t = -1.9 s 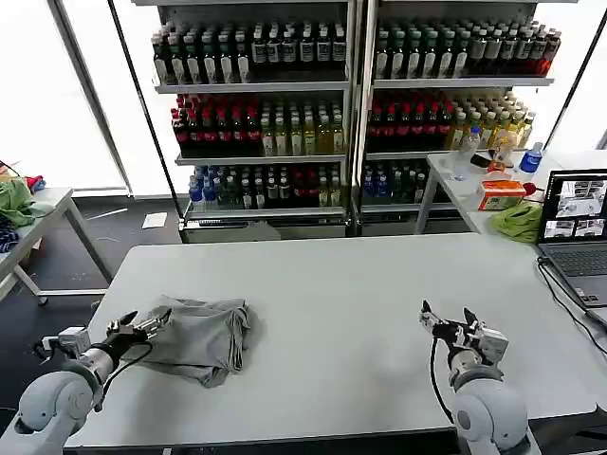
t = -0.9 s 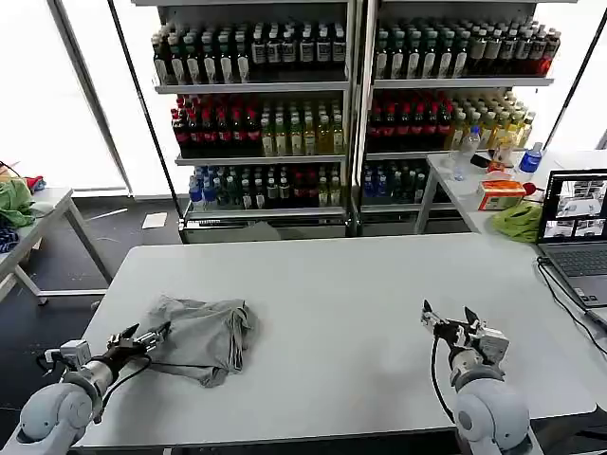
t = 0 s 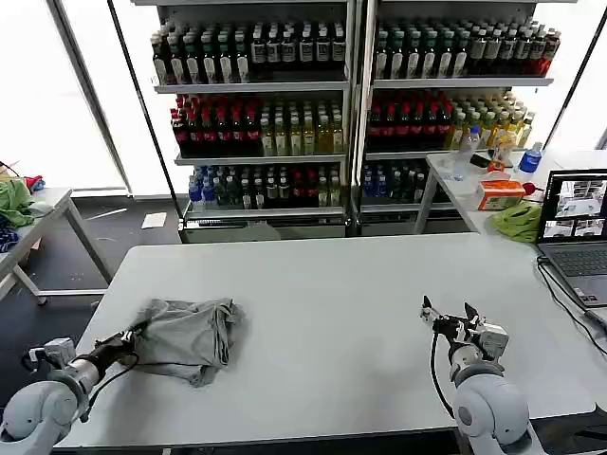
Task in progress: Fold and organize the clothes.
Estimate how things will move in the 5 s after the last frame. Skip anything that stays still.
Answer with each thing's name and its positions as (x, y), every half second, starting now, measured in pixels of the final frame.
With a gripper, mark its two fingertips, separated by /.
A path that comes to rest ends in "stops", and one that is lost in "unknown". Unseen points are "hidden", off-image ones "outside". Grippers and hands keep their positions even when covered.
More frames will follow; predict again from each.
folded gray polo shirt: (180, 339) (107, 320) (139, 316) (171, 312) (216, 307) (253, 310) (268, 320) stops
robot's left gripper: (145, 322)/(145, 322) (68, 291)/(68, 291) (57, 270)/(57, 270) (177, 297)/(177, 297) (256, 304)/(256, 304) (280, 289)/(306, 295) (276, 277)/(303, 282) (214, 267)/(243, 269) (178, 269)/(208, 269) (169, 272)/(200, 271) (167, 274)/(198, 272)
robot's right gripper: (426, 298)/(461, 304) (424, 297)/(458, 302) (426, 299)/(460, 305) (432, 304)/(466, 311) (431, 306)/(466, 313) (428, 305)/(463, 310) (413, 303)/(446, 309) (352, 289)/(381, 295) (306, 293)/(334, 297) (295, 307)/(321, 310) (311, 313)/(311, 313)

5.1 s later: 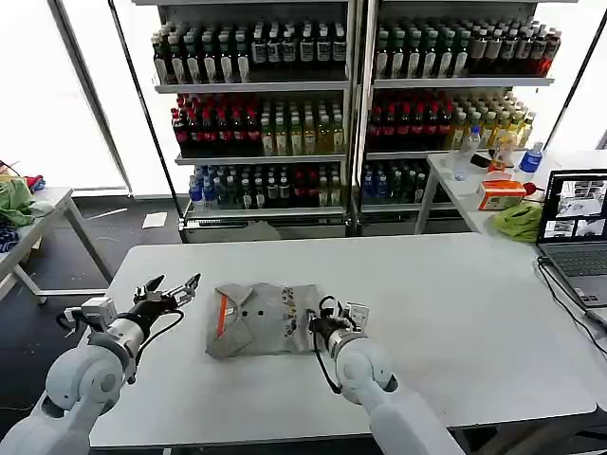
folded gray polo shirt: (269, 320) (286, 318) (304, 316) (321, 315) (328, 315) stops
robot's left gripper: (167, 274)/(197, 273) (168, 274)/(199, 272) (173, 274)/(203, 273) (174, 279)/(205, 278) (173, 283)/(203, 281) (172, 285)/(203, 283) (173, 285)/(204, 283) (172, 289)/(203, 286) (173, 291)/(204, 289) (166, 287)/(198, 284) (161, 274)/(194, 271)
robot's right gripper: (313, 314)/(313, 314) (329, 308)/(329, 308) (351, 304)/(379, 308) (368, 293)/(397, 296) (348, 303)/(377, 305) (346, 317)/(374, 321) (351, 305)/(378, 311) (336, 274)/(366, 274) (329, 292)/(357, 288) (335, 293)/(362, 289) (373, 252)/(406, 249)

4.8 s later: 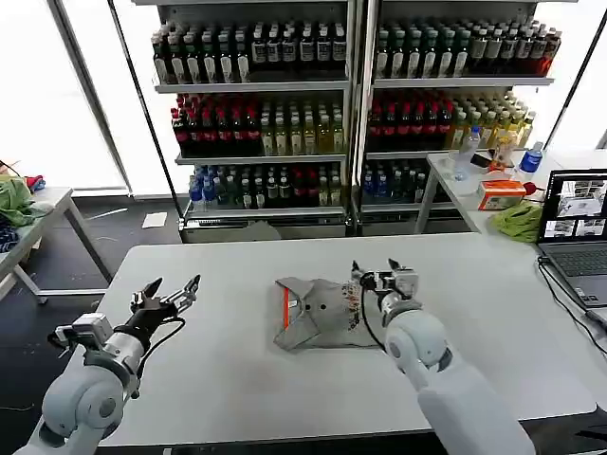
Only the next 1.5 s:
robot's left gripper: (165, 277)/(197, 274) (157, 270)/(191, 267) (151, 266)/(186, 264) (150, 268)/(185, 266)
robot's right gripper: (352, 267)/(382, 264) (409, 245)/(444, 244) (434, 254)/(471, 254) (432, 254)/(469, 253)

